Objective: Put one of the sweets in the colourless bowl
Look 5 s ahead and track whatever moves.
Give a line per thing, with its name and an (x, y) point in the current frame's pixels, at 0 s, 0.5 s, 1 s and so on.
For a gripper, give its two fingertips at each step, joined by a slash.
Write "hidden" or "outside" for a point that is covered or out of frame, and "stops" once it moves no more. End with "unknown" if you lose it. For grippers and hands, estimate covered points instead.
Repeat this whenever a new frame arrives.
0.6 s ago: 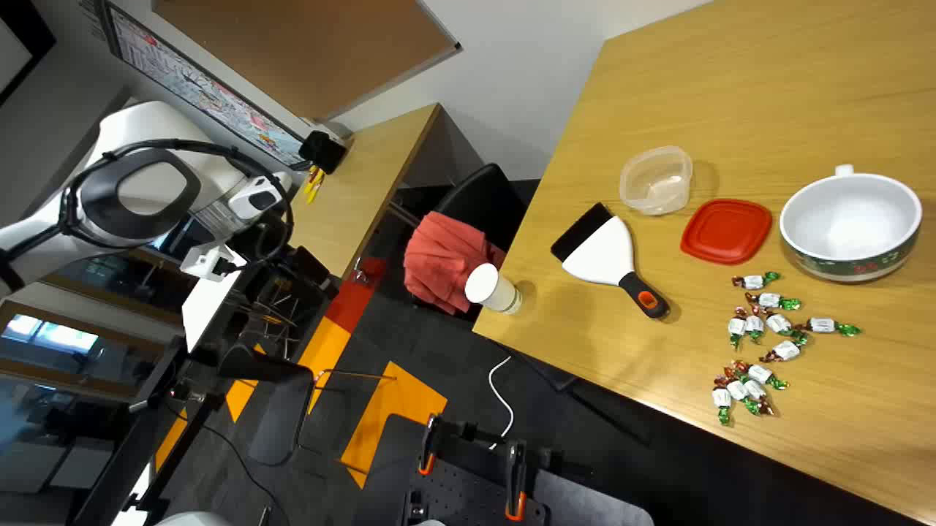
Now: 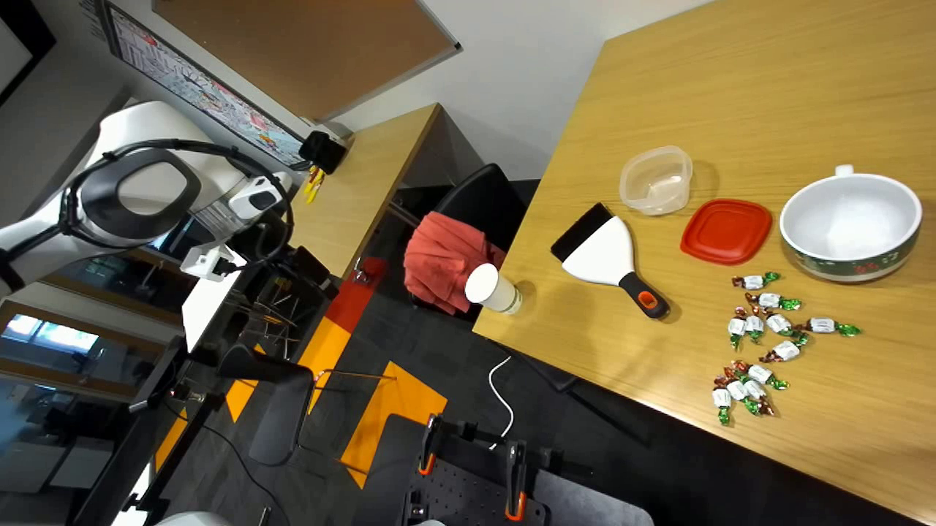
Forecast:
gripper: (334, 294)/(310, 289) (348, 275)/(326, 268) (397, 233)/(380, 216) (485, 234)/(468, 201) (506, 245)/(489, 209) (562, 268)/(541, 226) (658, 300)/(624, 254) (695, 331)/(667, 282) (703, 326)/(675, 276) (710, 339)/(688, 285) (718, 349)/(699, 293)

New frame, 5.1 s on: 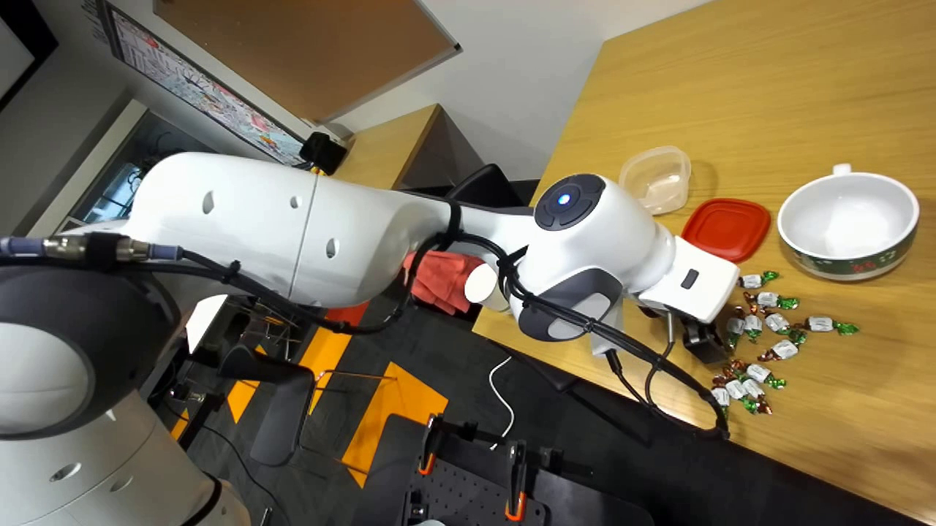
sweet in white, green and brown wrapper: (737, 327) (735, 327) (733, 327) (719, 323) (687, 299) (643, 245) (634, 215) (634, 182) (640, 163) (644, 163) (648, 165)
gripper: (725, 349)/(704, 294) (741, 343)/(723, 307) (746, 336)/(733, 315) (744, 330)/(736, 318) (695, 311)/(687, 300) (648, 238)/(640, 228) (645, 234)/(637, 224) (644, 178)/(635, 171) (651, 165)/(641, 160) (642, 176)/(628, 171) (655, 170)/(616, 160)

